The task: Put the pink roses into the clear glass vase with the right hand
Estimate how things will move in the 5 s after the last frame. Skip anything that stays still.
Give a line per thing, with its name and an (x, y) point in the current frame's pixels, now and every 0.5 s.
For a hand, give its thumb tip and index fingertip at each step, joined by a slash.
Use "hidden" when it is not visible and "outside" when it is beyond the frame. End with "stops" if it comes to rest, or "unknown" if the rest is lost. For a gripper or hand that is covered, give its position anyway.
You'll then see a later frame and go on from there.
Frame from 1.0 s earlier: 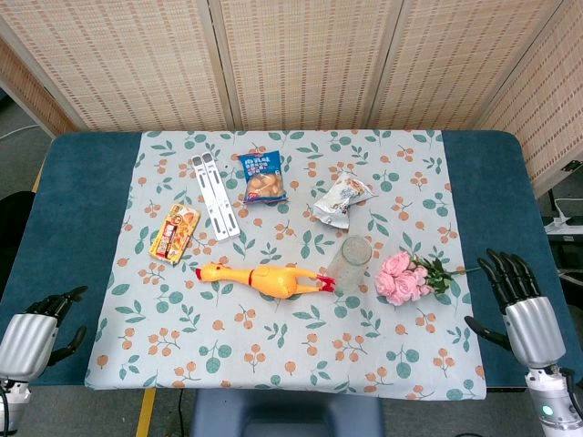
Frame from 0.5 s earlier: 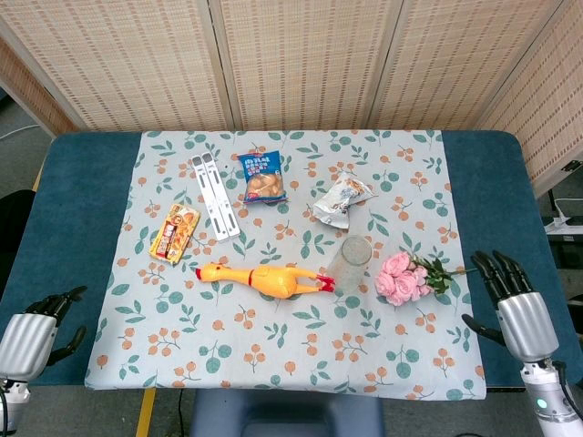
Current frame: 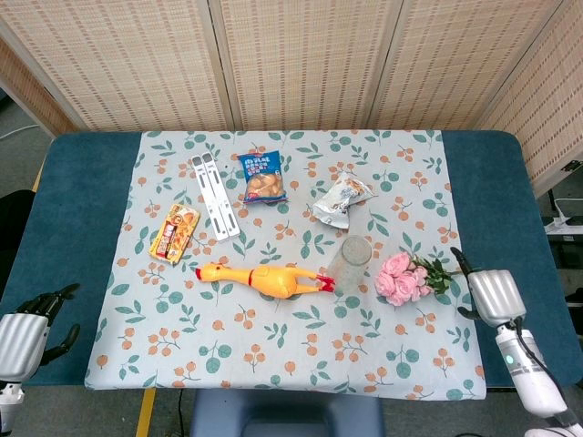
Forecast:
pink rose bouquet: (414, 278) (412, 280) (422, 290) (433, 281) (443, 285) (392, 277) (385, 237) (382, 238) (390, 228) (373, 239) (363, 246)
right robot hand: (458, 310)/(452, 249) (419, 302)/(409, 249) (428, 297)/(420, 270) (441, 288)/(430, 266) (453, 281)/(444, 261) (407, 269)/(398, 248) (399, 239)/(392, 219) (394, 241)/(387, 221) (403, 234)/(395, 208) (396, 256)/(386, 205) (403, 283)/(399, 208)

